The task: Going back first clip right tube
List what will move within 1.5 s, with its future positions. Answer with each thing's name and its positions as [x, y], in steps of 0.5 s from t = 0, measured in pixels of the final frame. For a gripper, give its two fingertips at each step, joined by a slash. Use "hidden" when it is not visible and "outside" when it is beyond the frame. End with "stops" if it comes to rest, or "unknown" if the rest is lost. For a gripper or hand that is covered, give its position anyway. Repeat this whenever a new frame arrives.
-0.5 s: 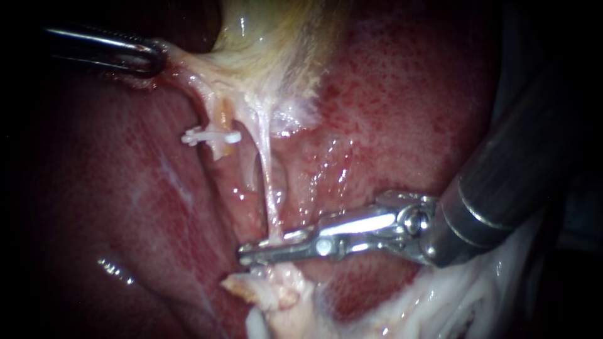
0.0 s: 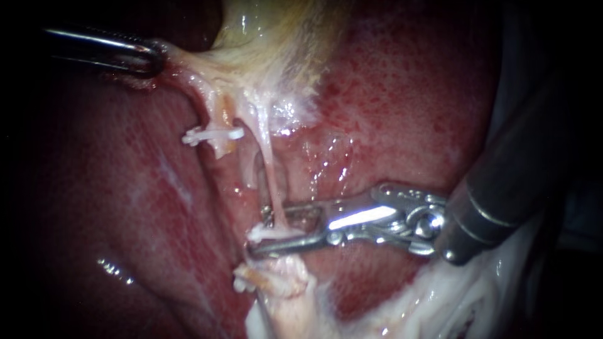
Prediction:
white surgical clip: [276, 233] [279, 234] [285, 236] [292, 237]
yellow-green gallbladder: [266, 57] [266, 57] [274, 60] [283, 63]
left gripper: [163, 53]/[158, 69] [163, 53]/[158, 69] [180, 64]/[174, 79] [196, 76]/[190, 90]
right gripper: [263, 213]/[250, 250] [282, 199]/[276, 250] [322, 186]/[319, 242] [362, 173]/[363, 233]

